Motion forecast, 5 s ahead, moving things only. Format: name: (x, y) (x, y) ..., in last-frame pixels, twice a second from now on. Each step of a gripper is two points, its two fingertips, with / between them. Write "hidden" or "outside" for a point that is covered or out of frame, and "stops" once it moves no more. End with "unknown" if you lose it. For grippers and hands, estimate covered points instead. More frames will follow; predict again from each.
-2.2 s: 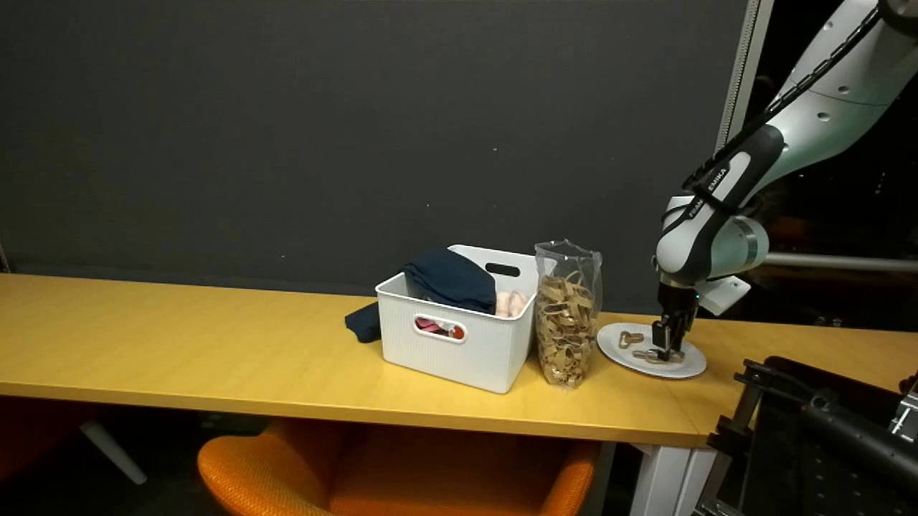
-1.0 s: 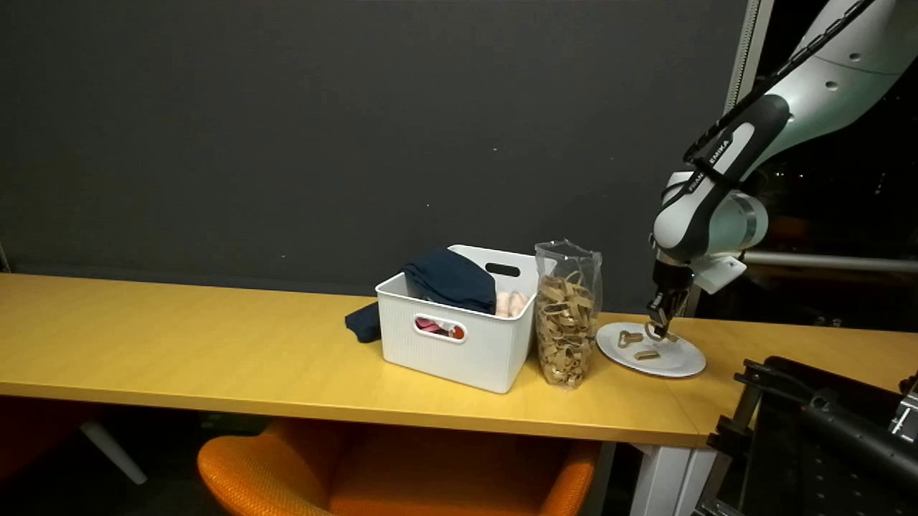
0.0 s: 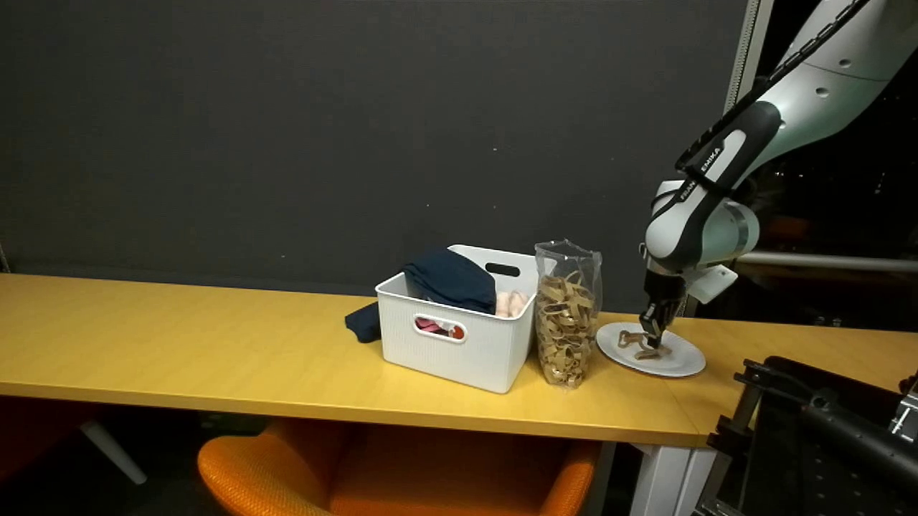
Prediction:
tan rubber band: (654, 347) (656, 355) (657, 357) (655, 355) (654, 344) (660, 310) (632, 252) (600, 205) (586, 220) (573, 235) (568, 250)
tan rubber band: (645, 354) (645, 354) (645, 354) (645, 353) (645, 348) (652, 313) (625, 255) (594, 208) (582, 223) (570, 238) (565, 257)
gripper: (656, 345)/(655, 346) (658, 347)/(653, 351) (658, 355)/(652, 360) (653, 355)/(653, 356) (651, 342)/(651, 342) (659, 316)/(659, 316) (643, 243)/(642, 243) (593, 200)/(592, 201) (564, 216)/(564, 217) (570, 234)/(570, 234) (578, 243)/(574, 246)

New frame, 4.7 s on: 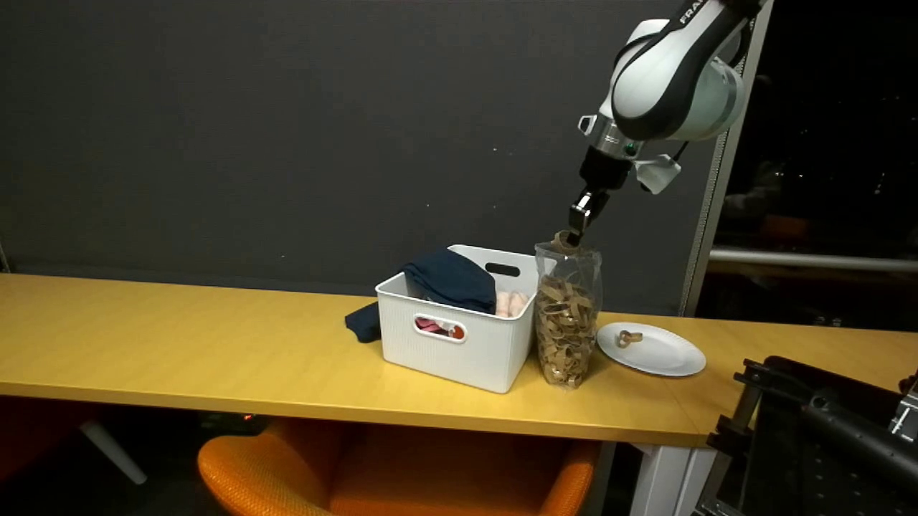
tan rubber band: (567, 242) (568, 260) (568, 285) stops
tan rubber band: (564, 245) (565, 268) (564, 288) stops
gripper: (573, 243)/(573, 243) (584, 237)/(575, 245) (616, 215)/(598, 230) (664, 235)/(644, 248) (670, 274)/(648, 287) (651, 307)/(629, 322) (660, 323)/(636, 339) (655, 323)/(630, 341) (644, 326)/(619, 342) (635, 334)/(620, 343) (620, 341)/(619, 341)

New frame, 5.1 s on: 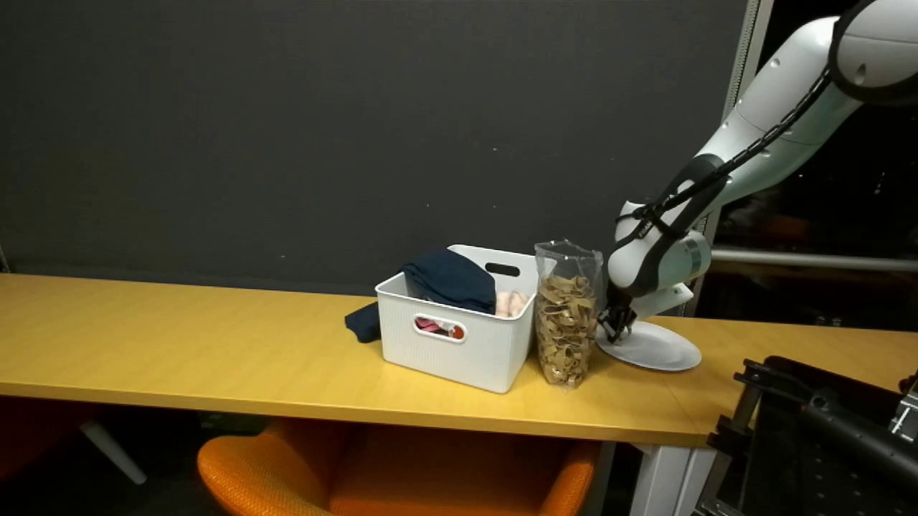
tan rubber band: (615, 338) (606, 334) (611, 331) (627, 339) (628, 342) (628, 343) (629, 343) (627, 341) (623, 328) (624, 290) (612, 243)
tan rubber band: (621, 335) (622, 343) (623, 343) (624, 343) (625, 345) (625, 345) (628, 345) (626, 345) (623, 335) (622, 297) (609, 249)
gripper: (615, 341)/(615, 342) (603, 332)/(603, 332) (615, 332)/(615, 332) (634, 340)/(633, 341) (647, 337)/(629, 344) (650, 334)/(625, 345) (638, 341)/(629, 345) (631, 346)/(630, 346) (628, 327)/(627, 327) (629, 295)/(629, 296) (617, 237)/(616, 237)

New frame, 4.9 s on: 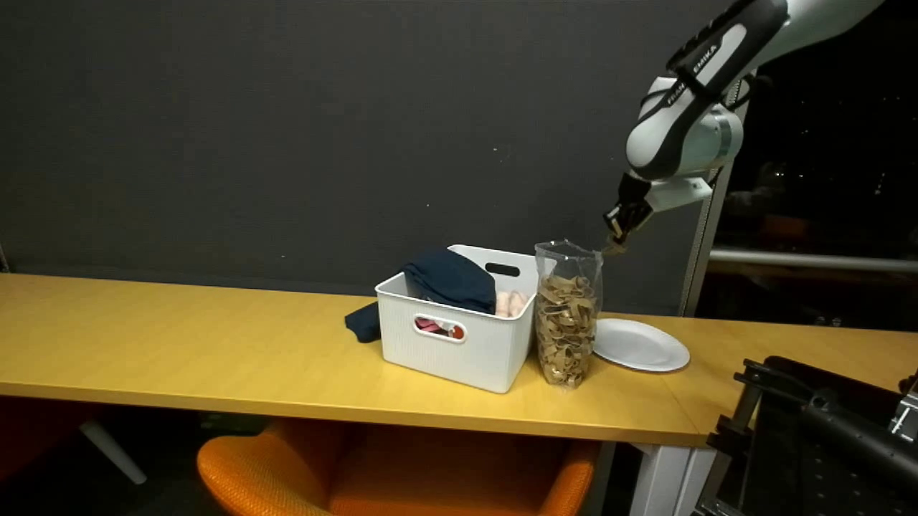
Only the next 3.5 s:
tan rubber band: (615, 245) (588, 232) (564, 223) (563, 240) (568, 259) (568, 281) stops
tan rubber band: (612, 251) (586, 239) (562, 232) (564, 249) (567, 268) (567, 286) stops
gripper: (619, 245)/(619, 245) (593, 214)/(592, 215) (565, 221)/(565, 221) (567, 238)/(566, 238) (579, 247)/(571, 252) (591, 233)/(568, 247) (612, 200)/(584, 216) (626, 187)/(598, 206)

